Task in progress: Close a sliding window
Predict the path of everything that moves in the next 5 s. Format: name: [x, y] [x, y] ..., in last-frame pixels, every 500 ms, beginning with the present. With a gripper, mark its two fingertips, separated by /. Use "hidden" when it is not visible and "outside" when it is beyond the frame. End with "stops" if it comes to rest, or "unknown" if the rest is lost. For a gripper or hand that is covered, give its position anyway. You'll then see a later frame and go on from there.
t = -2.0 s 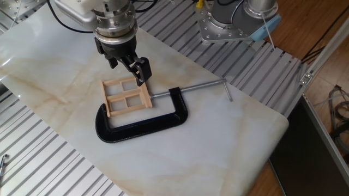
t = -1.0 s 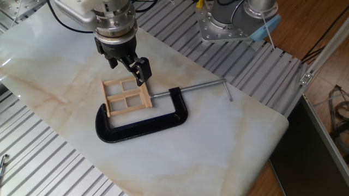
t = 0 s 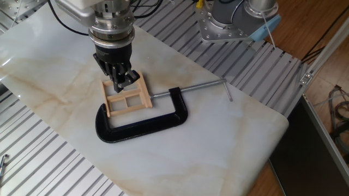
gripper: [120, 89]/[120, 89] [123, 86]/[123, 86] [138, 85]/[137, 85] [144, 84]/[143, 84] [149, 82]/[148, 82] [151, 79]/[150, 79] [147, 75]/[146, 74] [145, 71]/[145, 71] [145, 72]/[145, 72] [146, 70]/[146, 70] [152, 68]/[152, 68]

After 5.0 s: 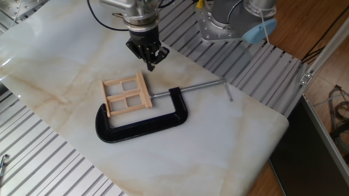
gripper: [152, 68]/[152, 68] [152, 65]/[152, 65] [151, 62]/[150, 62] [150, 57]/[150, 57] [149, 60]/[149, 60] [143, 71]/[143, 71] [137, 77]/[136, 77] [133, 81]/[132, 81] [130, 82]/[130, 82] [128, 84]/[127, 84] [126, 85]/[126, 85]

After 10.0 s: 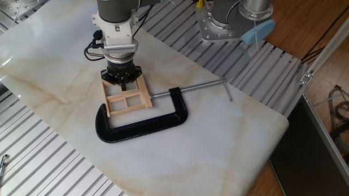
gripper: [124, 89]/[124, 89] [123, 89]/[123, 89] [121, 89]/[121, 89] [119, 91]/[119, 91] [119, 89]/[119, 89] [125, 83]/[125, 83] [133, 78]/[132, 78] [125, 82]/[125, 82] [124, 83]/[124, 83] [126, 83]/[125, 83] [122, 89]/[122, 89]

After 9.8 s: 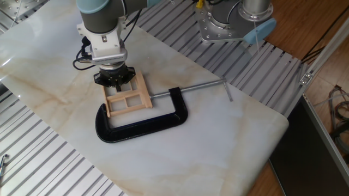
wooden sliding window sash: [123, 87] [123, 87] [121, 87] [121, 88] [121, 88] [121, 88] [121, 88] [121, 88] [120, 88] [118, 88] [115, 89]
gripper: [119, 89]/[119, 89] [119, 90]/[119, 90] [117, 90]/[117, 90] [113, 90]/[113, 90] [111, 90]/[110, 90] [112, 88]/[112, 88] [116, 88]/[115, 88] [116, 91]/[116, 91] [116, 92]/[116, 92] [114, 91]/[114, 91] [111, 92]/[110, 92]

